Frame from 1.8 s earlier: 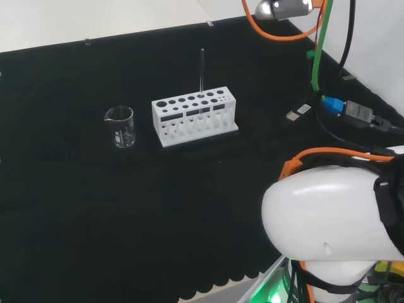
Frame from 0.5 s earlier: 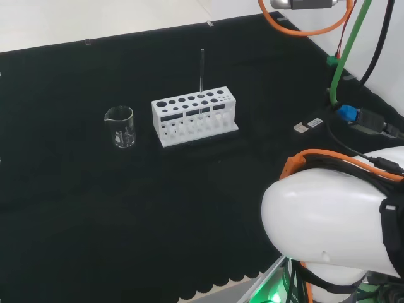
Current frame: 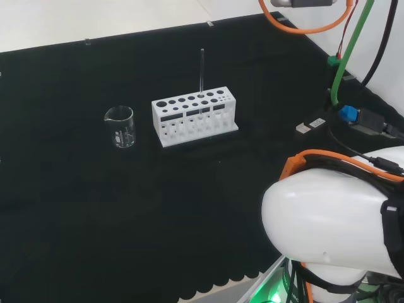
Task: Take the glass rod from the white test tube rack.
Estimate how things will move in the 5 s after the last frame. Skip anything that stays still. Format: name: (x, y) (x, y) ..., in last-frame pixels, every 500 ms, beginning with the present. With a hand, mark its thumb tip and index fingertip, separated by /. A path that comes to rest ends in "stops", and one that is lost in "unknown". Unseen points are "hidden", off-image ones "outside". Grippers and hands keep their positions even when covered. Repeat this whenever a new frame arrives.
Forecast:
five-fingered robot hand: outside outside outside outside outside outside (171, 11)/(172, 0) (170, 24)/(171, 2) (170, 34)/(171, 11) (172, 43)/(173, 22) (176, 49)/(177, 29)

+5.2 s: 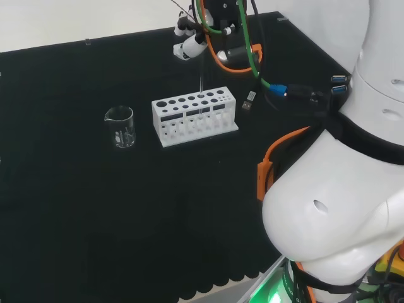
clear glass rod: (201, 86) (201, 86) (202, 86) (203, 86) (203, 86) (203, 86) (204, 86) (204, 86) (204, 86) (204, 82) (204, 71)
five-fingered robot hand: (177, 51)/(179, 32) (183, 62)/(185, 44) (189, 69)/(188, 53) (194, 71)/(191, 56) (196, 66)/(192, 53) (200, 64)/(195, 50) (202, 63)/(198, 49) (203, 63)/(201, 49) (203, 63)/(203, 53) (202, 61)/(201, 52) (204, 52)/(201, 43)

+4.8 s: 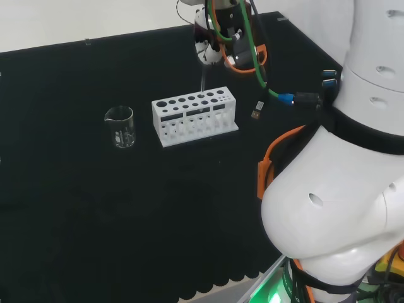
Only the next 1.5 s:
clear glass rod: (203, 78) (205, 61) (206, 42) (201, 37)
five-fingered robot hand: (204, 59)/(201, 49) (205, 42)/(201, 33) (206, 25)/(201, 15) (201, 15)/(197, 5)

